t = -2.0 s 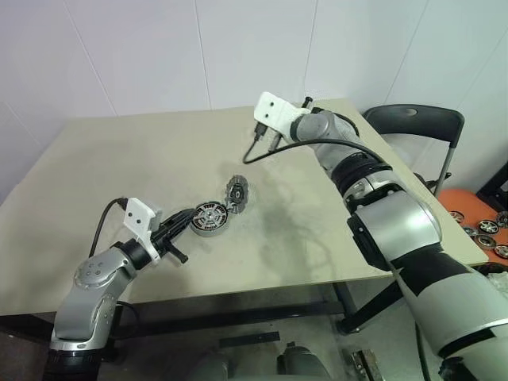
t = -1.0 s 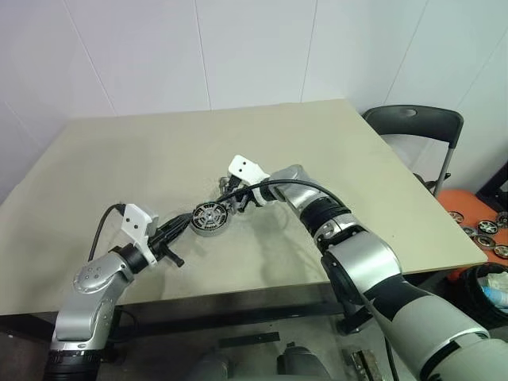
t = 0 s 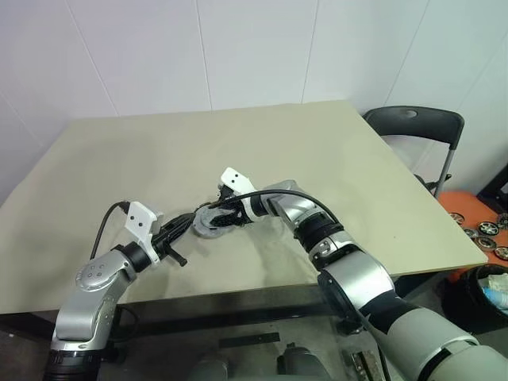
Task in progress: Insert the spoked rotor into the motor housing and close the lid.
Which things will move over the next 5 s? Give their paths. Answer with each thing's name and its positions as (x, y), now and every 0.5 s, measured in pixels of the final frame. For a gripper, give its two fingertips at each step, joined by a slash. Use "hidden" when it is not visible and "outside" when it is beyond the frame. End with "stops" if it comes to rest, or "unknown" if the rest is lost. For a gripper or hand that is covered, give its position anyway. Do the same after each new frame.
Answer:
round gray motor housing with hinged lid: (214, 220) (211, 220) (211, 220) (203, 220) (202, 218) (208, 217) (213, 217) stops
left gripper: (194, 213)/(196, 215) (187, 221)/(189, 223) (162, 217)/(164, 219) (166, 221)/(168, 223) (170, 222)/(173, 225) (174, 221)/(176, 223) (175, 219)/(177, 222) (162, 221)/(165, 223) (157, 222)/(160, 225) stops
right gripper: (210, 223)/(211, 220) (205, 230)/(205, 227) (203, 229)/(203, 226) (195, 223)/(195, 220) (191, 221)/(192, 217) (196, 222)/(196, 218) (202, 221)/(203, 218) stops

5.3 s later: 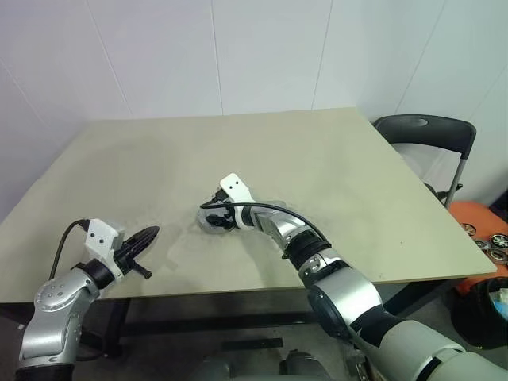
left gripper: (156, 226)/(159, 229) (161, 226)/(163, 228) (164, 225)/(166, 227) (166, 225)/(168, 228) (168, 226)/(170, 229) (168, 227)/(170, 230) (169, 226)/(171, 228) (171, 225)/(173, 227) (173, 225)/(175, 227) stops

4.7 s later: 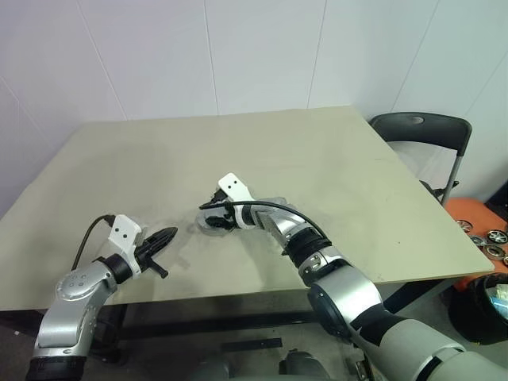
left gripper: (175, 227)/(177, 229) (175, 227)/(177, 229) (176, 228)/(178, 231) (176, 227)/(179, 229) (178, 225)/(180, 227) (179, 219)/(182, 221) (173, 221)/(176, 224) (162, 229)/(164, 232) (176, 214)/(178, 216) (206, 204)/(208, 206) (211, 208)/(213, 210)
right gripper: (205, 221)/(206, 217) (206, 218)/(207, 214) (210, 214)/(211, 211) (211, 211)/(212, 208) (206, 217)/(206, 214) (205, 219)/(206, 216) stops

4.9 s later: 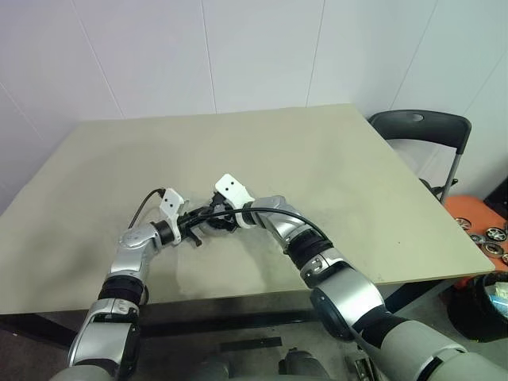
round gray motor housing with hinged lid: (217, 219) (217, 221) (217, 224) (218, 225) (218, 225) (218, 225) (216, 225) (215, 225) (211, 225) (206, 225) (201, 223)
left gripper: (210, 207)/(213, 210) (214, 211)/(216, 214) (212, 214)/(214, 216) (213, 215)/(216, 218) (215, 217)/(217, 220) (214, 220)/(217, 222) (215, 222)/(217, 225) (214, 223)/(216, 225) (212, 221)/(215, 223) (211, 216)/(214, 219) (206, 201)/(209, 203)
right gripper: (206, 221)/(207, 218) (206, 223)/(207, 220) (206, 228)/(206, 225) (208, 220)/(216, 214) (210, 213)/(226, 204) (228, 210)/(235, 209) (225, 219)/(241, 223) (216, 215)/(232, 225) (211, 211)/(222, 223) (211, 211)/(216, 218) (209, 209)/(212, 215)

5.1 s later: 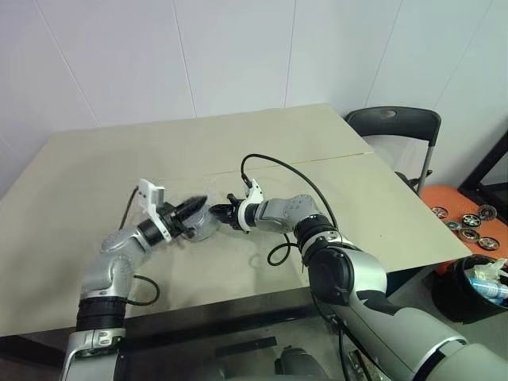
round gray motor housing with hinged lid: (200, 223) (196, 216) (195, 204) (193, 188) (190, 180) (188, 179) (187, 179) (186, 176) (185, 181) (170, 183) (133, 194)
left gripper: (205, 196)/(207, 198) (164, 184)/(164, 192) (154, 188)/(152, 196) (151, 193)/(150, 201) (161, 177)/(160, 190) (169, 174)/(168, 192) (184, 162)/(183, 181) (183, 164)/(182, 179) (179, 170)/(179, 186) (164, 172)/(165, 188) (128, 182)/(130, 198)
right gripper: (209, 209)/(211, 214) (207, 204)/(210, 210) (208, 197)/(210, 202) (207, 183)/(209, 189) (205, 176)/(207, 181) (203, 174)/(205, 180) (202, 174)/(204, 179) (201, 175)/(203, 180) (200, 164)/(208, 183) stops

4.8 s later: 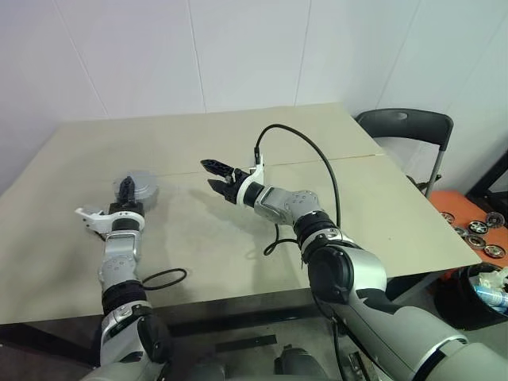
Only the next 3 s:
round gray motor housing with hinged lid: (135, 189) (130, 201) (122, 210) (109, 218) (118, 215) stops
left gripper: (129, 177)/(132, 193) (125, 189)/(127, 206) (119, 194)/(121, 215) (98, 207)/(101, 229) (77, 217)/(63, 258) (126, 172)/(90, 179) (175, 191)/(144, 182)
right gripper: (200, 162)/(207, 180) (199, 163)/(207, 181) (198, 164)/(206, 181) (197, 166)/(205, 183) (192, 167)/(201, 183) (190, 179)/(195, 183) (211, 192)/(222, 175)

